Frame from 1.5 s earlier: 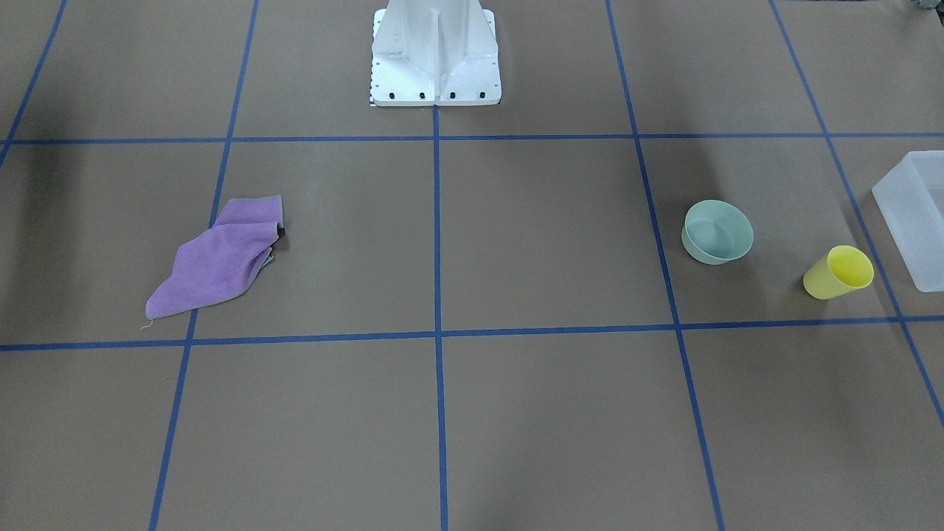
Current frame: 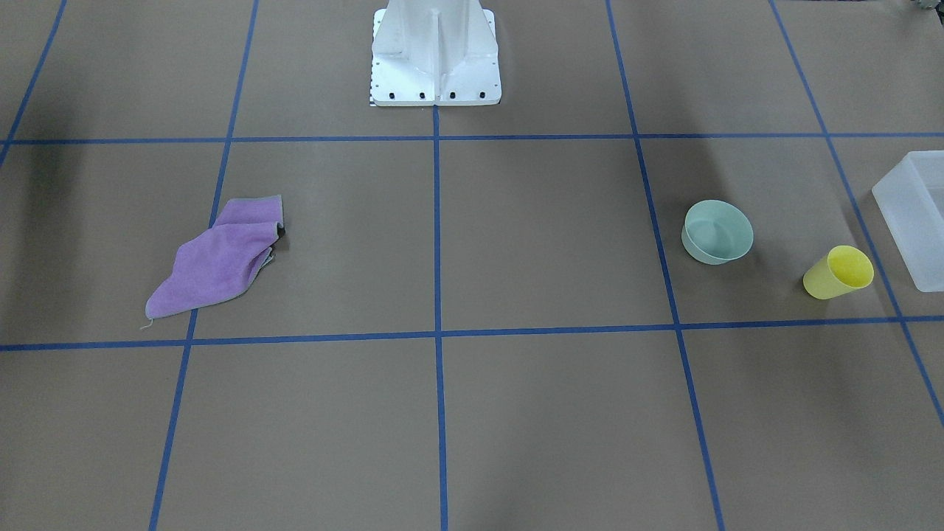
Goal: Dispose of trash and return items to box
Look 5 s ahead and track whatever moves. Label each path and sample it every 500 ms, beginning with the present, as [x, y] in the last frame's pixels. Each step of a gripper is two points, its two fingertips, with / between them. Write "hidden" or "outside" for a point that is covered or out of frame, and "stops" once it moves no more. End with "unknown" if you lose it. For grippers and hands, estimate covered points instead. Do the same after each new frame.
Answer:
robot's left gripper: outside outside outside/[919, 202] [883, 187]/[839, 192] [798, 181]/[757, 191] [762, 201]/[724, 214] [756, 215]/[722, 228] [739, 222]/[730, 225] [728, 206]/[728, 206] [802, 206]/[801, 206] outside

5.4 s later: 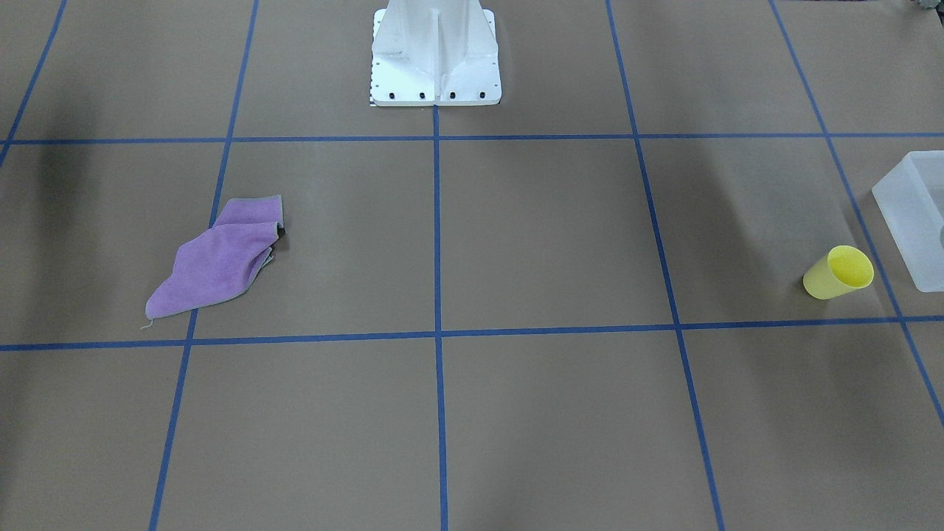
robot's left gripper: outside outside outside outside outside outside outside outside [901, 258]/[864, 268] [877, 252]/[842, 260] [865, 254]/[844, 258]

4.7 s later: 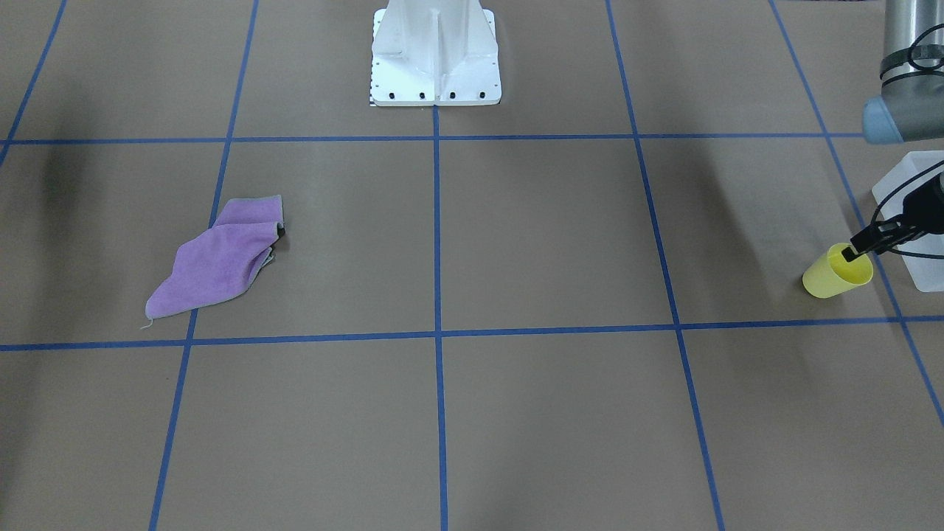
yellow cup: [836, 271] [836, 262] [856, 251] [901, 240] hidden hidden hidden hidden hidden hidden hidden
robot's left gripper: [874, 251]/[843, 258] [854, 254]/[844, 257] [860, 246]/[859, 246] outside outside outside outside outside outside outside outside

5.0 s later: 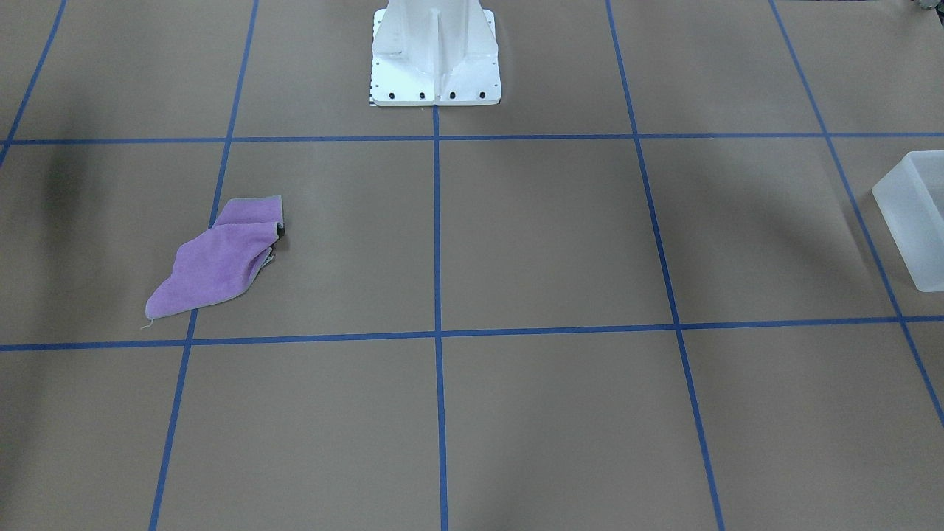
purple cloth: [220, 260] [220, 260] [220, 260] [220, 260] [220, 260] [220, 260] [225, 256] [170, 256] hidden hidden hidden
robot's right gripper: outside outside [58, 230]/outside [183, 239]/[131, 243] [216, 241]/[167, 240] [221, 258]/[175, 252] [215, 257]/[200, 255] [170, 252]/[168, 251] [13, 235]/[11, 235] outside outside

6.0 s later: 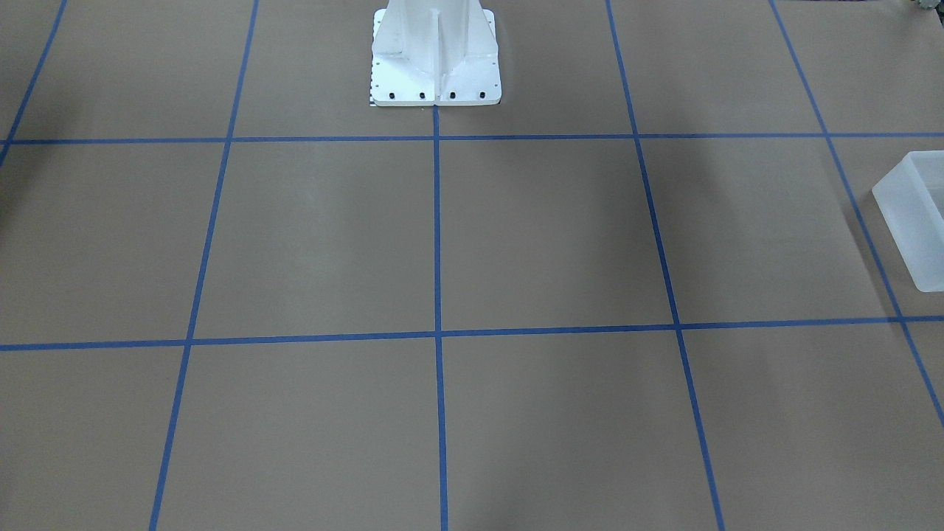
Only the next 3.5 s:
robot's left gripper: outside outside outside/[932, 181] outside/[941, 187] outside outside/[943, 171] outside/[940, 166] outside/[931, 161]

